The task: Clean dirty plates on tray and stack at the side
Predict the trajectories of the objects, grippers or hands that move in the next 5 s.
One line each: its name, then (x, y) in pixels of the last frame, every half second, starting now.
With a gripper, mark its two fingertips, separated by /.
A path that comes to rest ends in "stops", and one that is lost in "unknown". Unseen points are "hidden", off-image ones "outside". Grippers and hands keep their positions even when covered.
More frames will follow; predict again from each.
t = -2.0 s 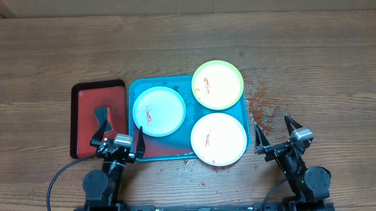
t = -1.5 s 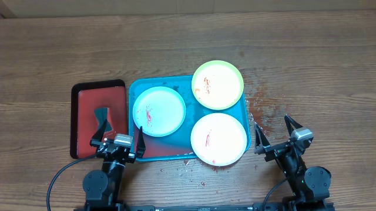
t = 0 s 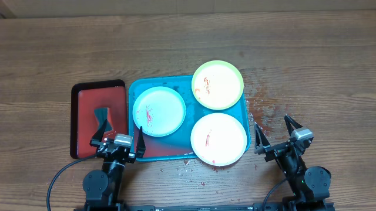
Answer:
robot's left gripper: (107, 121)/(140, 127) (107, 121)/(139, 127) (108, 120)/(140, 127) (106, 121)/(141, 129) (105, 107)/(141, 116) (133, 89)/(158, 89) (94, 101)/(120, 90) (85, 102)/(112, 89) (91, 113)/(116, 101) (101, 110)/(115, 106) (94, 120)/(106, 116)
robot's right gripper: (256, 125)/(285, 117) (258, 124)/(287, 116) (258, 124)/(287, 116) (258, 122)/(285, 110) (247, 96)/(272, 90) (229, 75)/(247, 77) (188, 102)/(200, 102) (184, 105)/(190, 106) (184, 108)/(185, 108) stops

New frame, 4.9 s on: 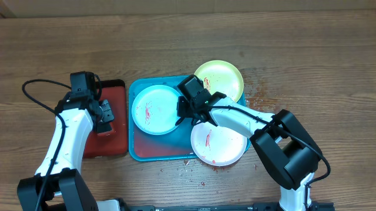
light blue plate: (158, 110) (158, 110) (158, 110) (158, 110) (157, 111) (157, 113) (164, 108) stops
pink sponge with dark scouring pad: (104, 121) (106, 122) (106, 122) (108, 123) (110, 123) (112, 109) (131, 106) (139, 108) (144, 106) (149, 104) (159, 102)
robot's left gripper: (92, 120)/(105, 116) (97, 122)/(107, 119) (98, 123)/(104, 121) (102, 122)/(105, 121) (107, 124)/(107, 124) (109, 103)/(109, 103) (135, 103)/(135, 103) (143, 105)/(143, 105) (147, 100)/(148, 100) (148, 105)/(148, 105) (179, 104)/(179, 104)

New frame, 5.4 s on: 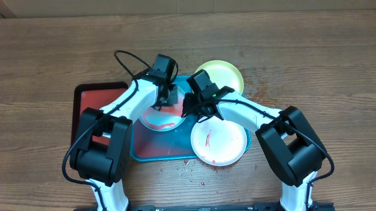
pink sponge with dark scouring pad: (169, 100) (157, 112) (174, 111) (160, 107) (152, 115) (169, 99) (178, 105) (156, 102) (161, 117) (171, 102) (153, 109)
robot's left gripper: (164, 100)/(164, 100) (155, 113)/(155, 113) (183, 115)/(183, 115) (158, 104)/(158, 104) (151, 118)/(151, 118) (170, 93)/(170, 93) (186, 107)/(186, 107) (156, 98)/(156, 98) (156, 123)/(156, 123) (177, 99)/(177, 99) (147, 104)/(147, 104)

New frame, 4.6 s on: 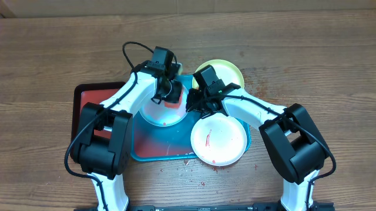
light blue plate: (164, 103) (159, 113) (161, 108) (161, 107) (165, 103) (171, 95) (177, 88) (201, 80) (225, 72) (243, 82) (260, 96)
pink sponge with dark scouring pad: (173, 97) (147, 112) (154, 93) (150, 86) (147, 82) (144, 82) (142, 81) (145, 85) (148, 89) (152, 91) (157, 92)
robot's left gripper: (172, 94)/(172, 94) (144, 111)/(144, 111) (154, 87)/(154, 87) (149, 77)/(149, 77) (146, 76)/(146, 76) (142, 75)/(142, 75) (142, 76)/(142, 76) (143, 84)/(144, 84) (148, 86)/(149, 86) (161, 87)/(161, 87) (163, 86)/(163, 86)
robot's right gripper: (190, 105)/(190, 105) (186, 109)/(186, 109) (185, 109)/(189, 110) (185, 111)/(185, 111) (201, 99)/(201, 99) (206, 100)/(206, 100) (207, 101)/(207, 101) (208, 101)/(208, 101) (248, 86)/(248, 86) (303, 99)/(303, 99) (285, 117)/(298, 128)

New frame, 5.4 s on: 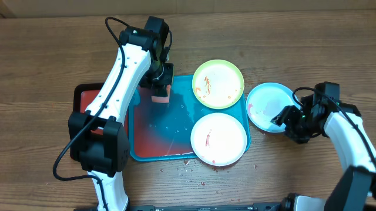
white plate: (219, 139) (219, 139) (219, 139) (219, 139) (216, 139) (207, 137) (203, 137) (203, 135) (199, 131) (181, 121) (170, 120)
pink sponge with dark scouring pad: (161, 93) (161, 96) (160, 102) stops
robot's left gripper: (162, 88)/(162, 88) (167, 91)/(167, 91) (160, 94)/(160, 94) (160, 100)/(160, 100) stops
robot's right gripper: (271, 122)/(283, 132) (247, 129)/(261, 134) (241, 134)/(249, 135) (242, 136)/(250, 138) (241, 140)/(245, 140) (232, 140)/(234, 140) (224, 135)/(231, 137) (224, 136)/(233, 139) (227, 140)/(227, 140) (203, 130)/(203, 130) (196, 126)/(197, 126)

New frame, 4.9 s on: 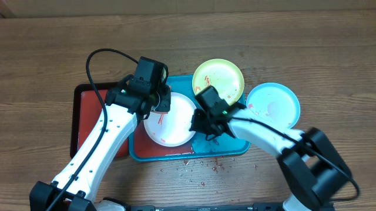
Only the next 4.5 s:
pink sponge with dark scouring pad: (160, 104) (160, 105) (161, 115) (161, 120) (161, 115) (164, 120) (167, 123) (163, 121) (176, 114) (154, 118)
robot's left gripper: (160, 98)/(160, 98) (160, 100)/(160, 100) (161, 113)/(162, 113) (164, 119)/(165, 119) (169, 112)/(170, 112) (163, 119)/(163, 119) (163, 123)/(164, 123) (160, 121)/(160, 121) (181, 110)/(181, 110) (154, 117)/(154, 117)

